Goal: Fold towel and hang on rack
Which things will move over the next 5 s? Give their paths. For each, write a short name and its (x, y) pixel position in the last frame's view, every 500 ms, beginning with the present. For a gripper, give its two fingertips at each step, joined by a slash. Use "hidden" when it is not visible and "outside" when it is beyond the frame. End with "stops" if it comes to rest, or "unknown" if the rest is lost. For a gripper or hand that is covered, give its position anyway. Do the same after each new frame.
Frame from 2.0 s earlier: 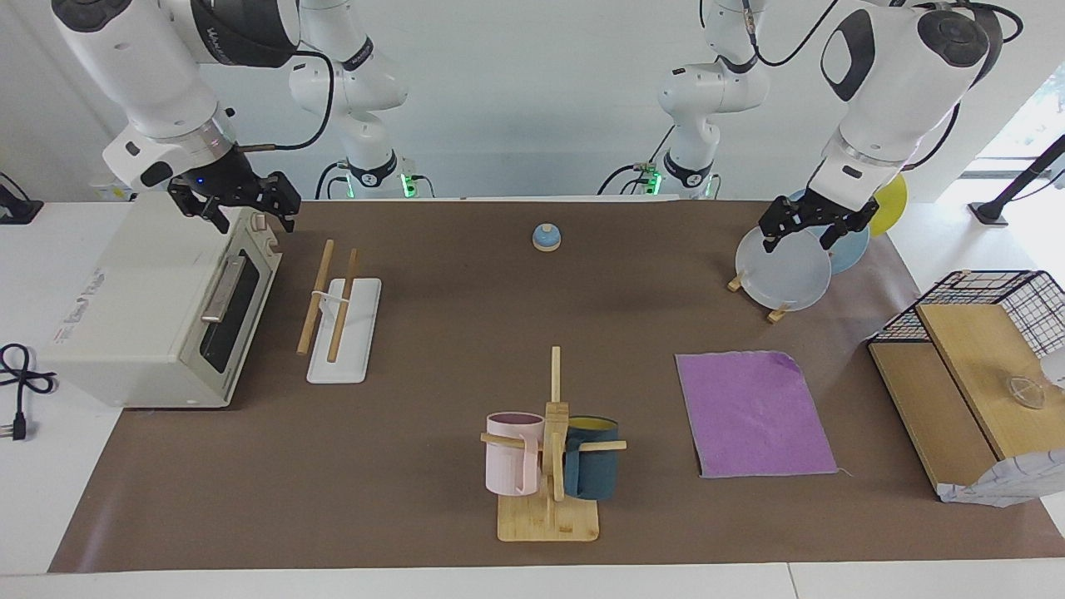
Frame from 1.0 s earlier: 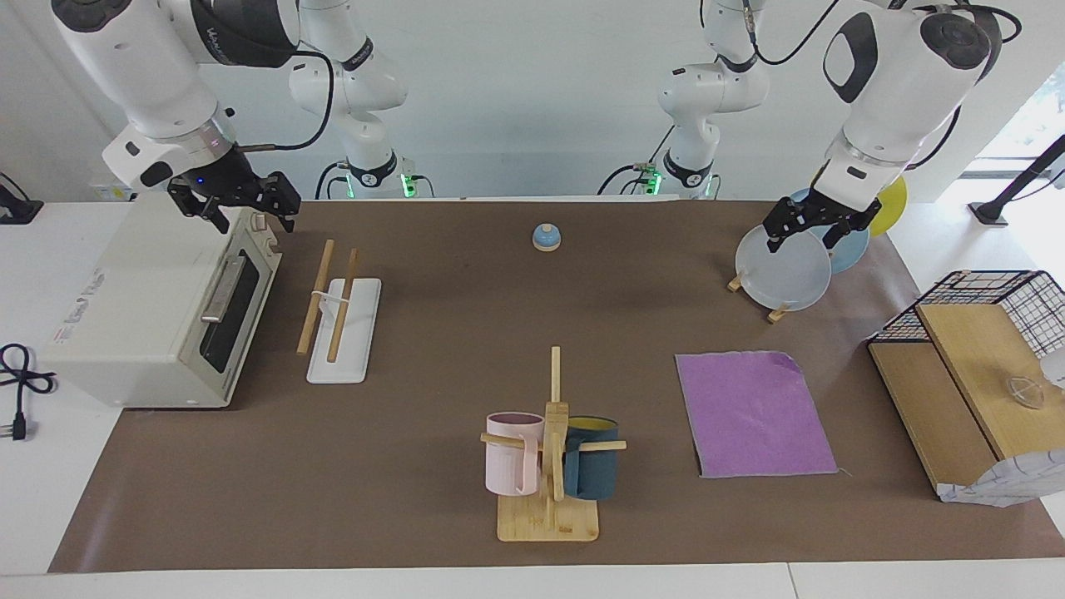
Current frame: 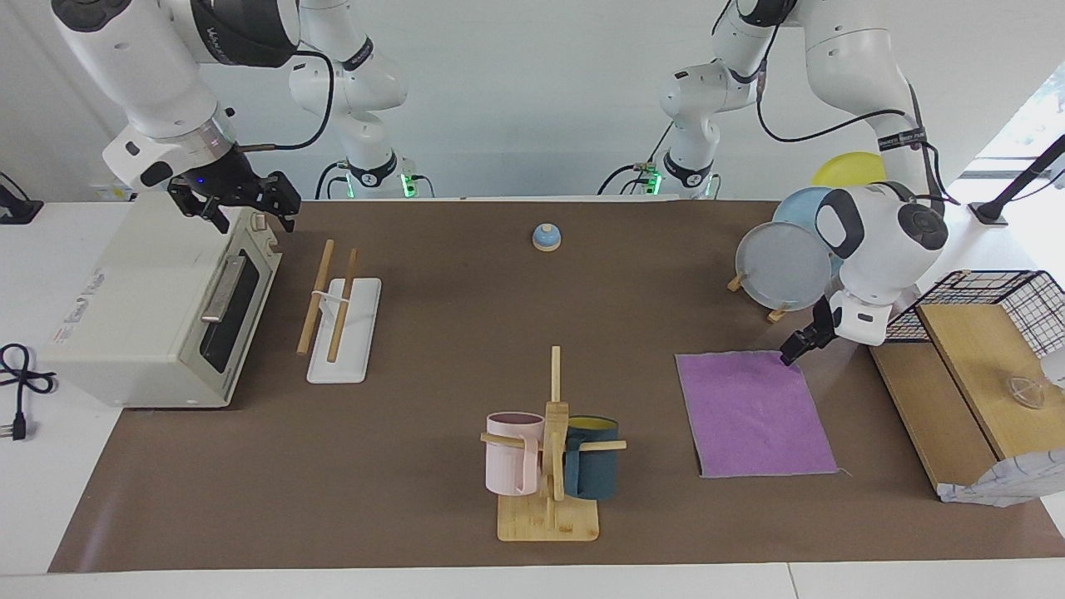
purple and gray towel: (754, 413) (754, 413) (754, 413) (754, 413) (754, 413) (753, 412) (749, 410) (692, 396) stops
robot's left gripper: (788, 363)/(819, 346) (785, 372)/(806, 359) (786, 370)/(801, 360) (791, 365)/(792, 364) (789, 365)/(790, 365) (794, 361)/(795, 361) (700, 350)/(701, 350) (656, 344)/(657, 344) (650, 345)/(682, 345) (692, 354)/(731, 350) (691, 359)/(725, 355)

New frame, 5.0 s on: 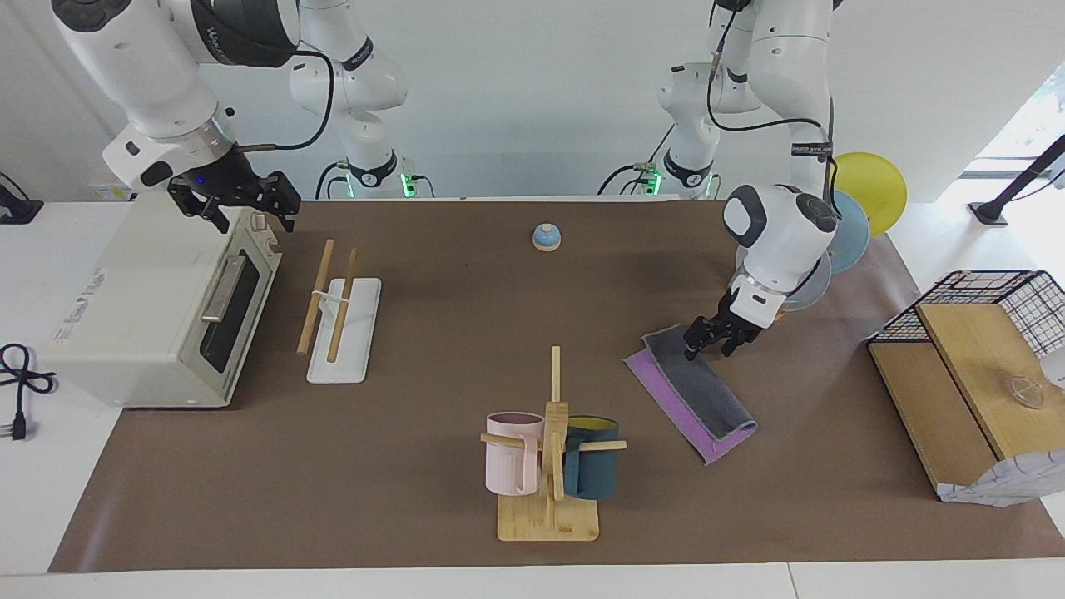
purple and gray towel: (691, 396) (691, 396) (691, 396) (691, 394) (697, 391) (708, 388) (718, 375) (707, 336) (673, 322) (645, 321) (636, 321)
robot's left gripper: (691, 359)/(725, 355) (690, 369)/(719, 364) (693, 371)/(712, 368) (692, 371)/(701, 369) (693, 370)/(695, 370) (709, 363)/(711, 362) (720, 350)/(721, 347) (726, 329)/(726, 326) (700, 310)/(698, 307) (669, 306)/(666, 303) (662, 304)/(659, 301)
robot's right gripper: (227, 228)/(288, 227) (227, 228)/(288, 227) (261, 239)/(320, 233) (346, 253)/(390, 252) (419, 242)/(452, 252) (464, 241)/(495, 255) (484, 241)/(513, 255) (499, 243)/(527, 257) (547, 235)/(565, 252) (589, 257)/(606, 274) (589, 275)/(606, 292)

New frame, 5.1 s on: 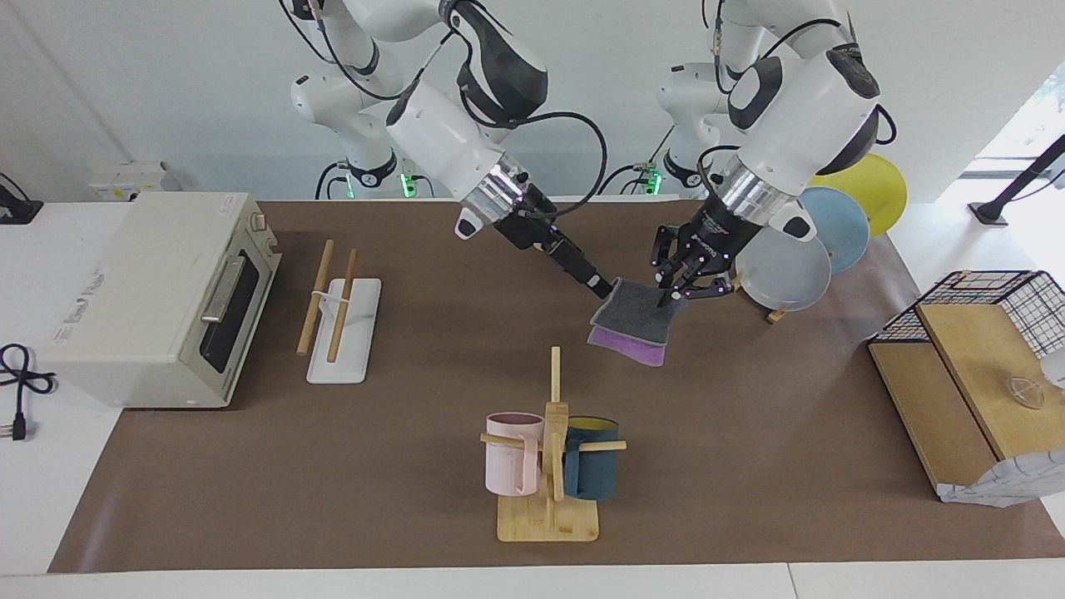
purple and gray towel: (634, 321) (634, 321) (634, 323) (635, 325) (603, 324) (467, 308) (405, 294) (363, 291) (336, 287) stops
robot's left gripper: (662, 304)/(659, 301) (662, 304)/(659, 301) (662, 305)/(659, 301) (662, 304)/(659, 301) (661, 309)/(631, 273) (692, 317)/(668, 275) (768, 322)/(763, 288) (795, 306)/(825, 284) (793, 266)/(842, 257) stops
robot's right gripper: (590, 281)/(606, 297) (605, 305)/(622, 323) (626, 315)/(635, 323) (628, 316)/(629, 316) (560, 301)/(561, 301) (459, 283)/(460, 283) (394, 264)/(396, 264) (341, 266)/(342, 266) (297, 266)/(298, 266) (283, 266)/(284, 266) (283, 268)/(284, 268)

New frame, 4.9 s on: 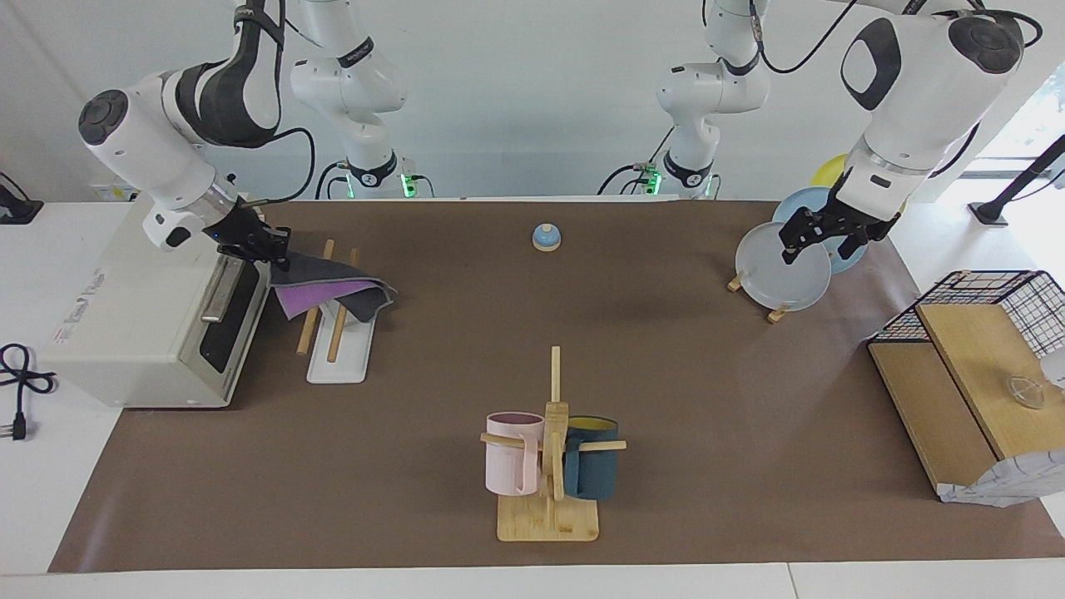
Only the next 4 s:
robot's right gripper: (284, 268)/(285, 268) (276, 267)/(277, 267) (263, 268)/(282, 265) (238, 260)/(287, 251) (261, 244)/(318, 233) (255, 231)/(313, 220) (238, 238)/(300, 231) (246, 232)/(306, 226) (230, 230)/(291, 225)

